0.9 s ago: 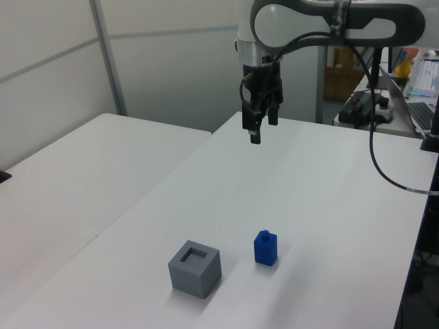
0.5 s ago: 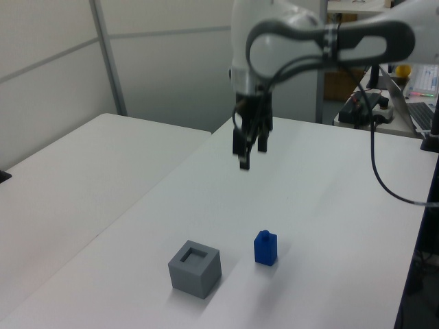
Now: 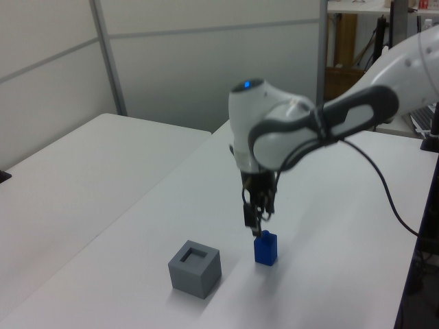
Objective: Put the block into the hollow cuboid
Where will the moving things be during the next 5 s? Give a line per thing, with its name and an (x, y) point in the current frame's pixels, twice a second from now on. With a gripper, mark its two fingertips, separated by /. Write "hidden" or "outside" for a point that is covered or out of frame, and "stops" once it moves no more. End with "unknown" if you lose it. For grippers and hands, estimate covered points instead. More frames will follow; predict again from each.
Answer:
blue block: (265, 248) (266, 247) (267, 241) (246, 220) (213, 210) (193, 237) (190, 244) (191, 245) (191, 248) (201, 255) (203, 256)
gripper: (270, 214)/(258, 236) (274, 235)/(264, 257) (272, 236)/(266, 248) (258, 209)/(250, 220) (219, 204)/(209, 214) (193, 234)/(182, 245) (197, 236)/(186, 248) (197, 235)/(187, 248) (196, 239)/(187, 252) (206, 234)/(189, 257) (210, 229)/(192, 253)

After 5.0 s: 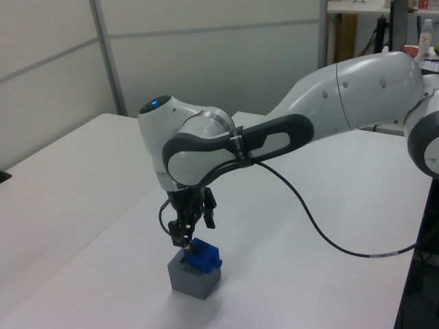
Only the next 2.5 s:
blue block: (203, 256) (204, 256) (208, 254) (212, 246) (200, 250) (196, 255)
gripper: (210, 229)/(192, 253) (219, 246)/(203, 268) (223, 258)/(214, 272) (230, 246)/(223, 260) (211, 251)/(203, 264) (211, 253)/(200, 272)

